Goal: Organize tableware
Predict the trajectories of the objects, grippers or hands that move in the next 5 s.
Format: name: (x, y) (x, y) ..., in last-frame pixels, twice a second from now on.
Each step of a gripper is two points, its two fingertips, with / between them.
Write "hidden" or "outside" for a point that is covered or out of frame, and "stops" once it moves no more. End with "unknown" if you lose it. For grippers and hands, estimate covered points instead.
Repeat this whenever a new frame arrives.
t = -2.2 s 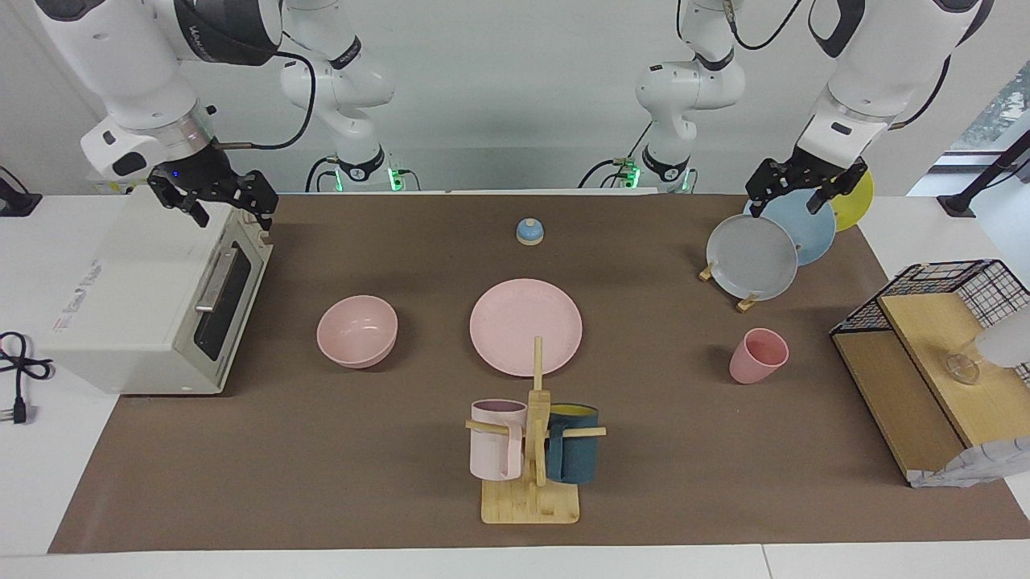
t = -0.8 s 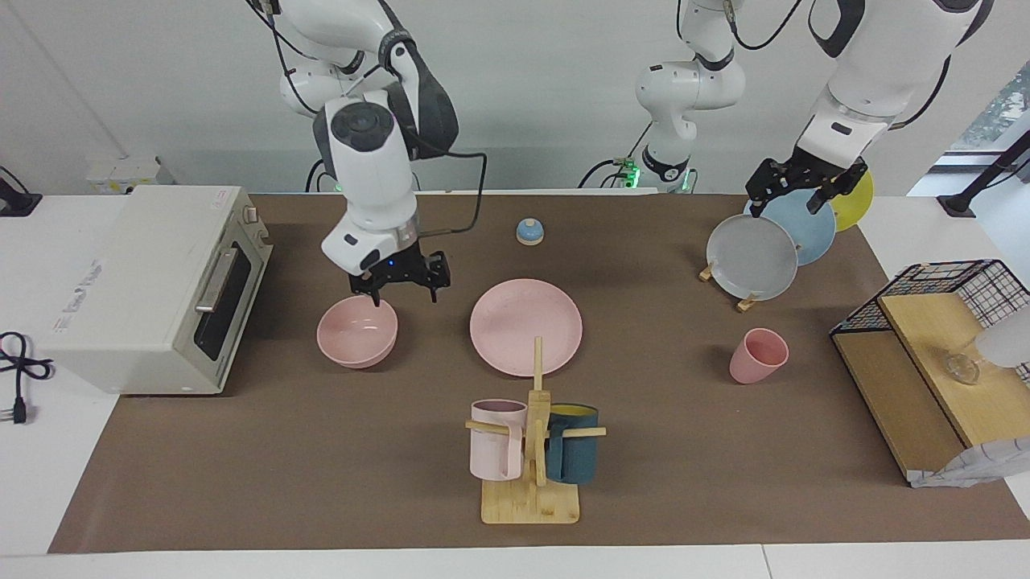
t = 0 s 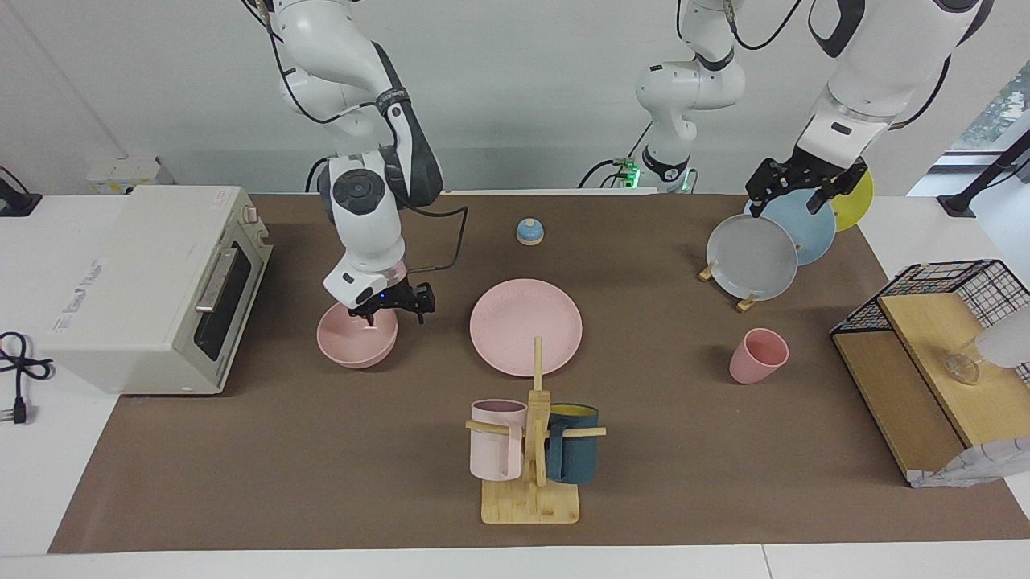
pink bowl: (357, 331) (357, 331) (357, 331) (379, 320) (463, 295) (531, 295) (527, 306) stops
robot's left gripper: (758, 213)/(811, 209) (758, 213)/(811, 209) (758, 213)/(811, 209) (757, 213)/(810, 210) (762, 240)/(814, 235) (760, 305)/(808, 299) (738, 344)/(784, 339) (731, 355)/(774, 349) (726, 360)/(764, 353) (737, 359)/(740, 359) (747, 354)/(750, 353)
robot's right gripper: (372, 324)/(418, 322) (380, 330)/(411, 327) (389, 331)/(402, 330) (416, 319)/(418, 319) (544, 286)/(547, 286) (563, 306)/(565, 306) (563, 313)/(565, 313) (558, 310)/(560, 310) (560, 308)/(562, 309) (559, 306)/(571, 306) (496, 295)/(546, 296)

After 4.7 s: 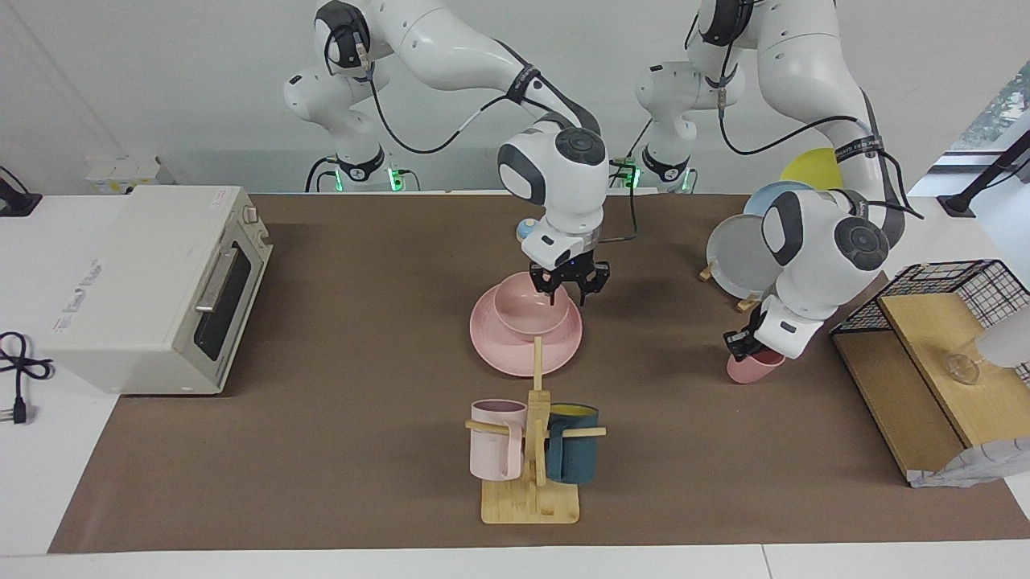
pink cup without handle: (756, 355) (768, 330) (673, 292) (589, 285) (555, 297) (548, 302) (543, 303) (537, 302) stops
robot's left gripper: (740, 359)/(742, 359) (754, 329)/(756, 329) (673, 288)/(676, 287) (556, 278)/(559, 277) (531, 303)/(534, 303) (526, 307)/(529, 306) (522, 313)/(525, 313) (515, 311)/(517, 310) (504, 307)/(538, 299) (584, 255)/(632, 244) (749, 212)/(800, 208)
robot's right gripper: (548, 303)/(578, 304) (432, 286)/(486, 288) (285, 256)/(346, 256) (260, 255)/(317, 257) (240, 251)/(297, 250) (229, 249)/(286, 247) (230, 250)/(288, 248) (224, 249)/(281, 248) (222, 249)/(280, 248) (220, 244)/(278, 243) (216, 239)/(274, 238)

